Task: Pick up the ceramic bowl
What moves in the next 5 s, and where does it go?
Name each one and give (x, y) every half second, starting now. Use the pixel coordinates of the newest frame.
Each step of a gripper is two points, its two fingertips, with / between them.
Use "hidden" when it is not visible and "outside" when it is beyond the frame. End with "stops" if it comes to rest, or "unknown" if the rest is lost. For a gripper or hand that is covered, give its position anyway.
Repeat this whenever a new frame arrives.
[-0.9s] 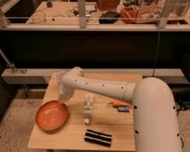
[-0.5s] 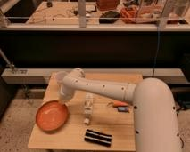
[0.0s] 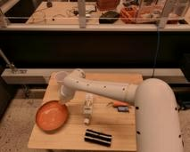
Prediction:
robot's right gripper: (61, 102)/(59, 102) (61, 102)/(59, 102) (61, 102)/(59, 102) (62, 102)/(59, 102) (64, 103)/(57, 102) (65, 103)/(56, 102) (66, 103)/(55, 103) (68, 103)/(54, 102) (67, 103)/(55, 103) (70, 104)/(52, 103) (69, 104)/(53, 104)

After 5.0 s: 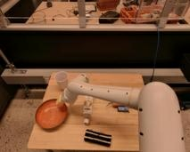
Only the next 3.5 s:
orange ceramic bowl: (52, 114) (52, 114) (51, 113) (51, 107) (51, 107) (52, 107) (53, 107) (54, 108)
robot's right gripper: (69, 104)/(53, 104) (68, 105)/(54, 104) (65, 105)/(57, 104) (63, 102)/(62, 102) (65, 101)/(63, 101) (65, 101)/(64, 101) (66, 102)/(65, 102) (67, 101)/(66, 101)

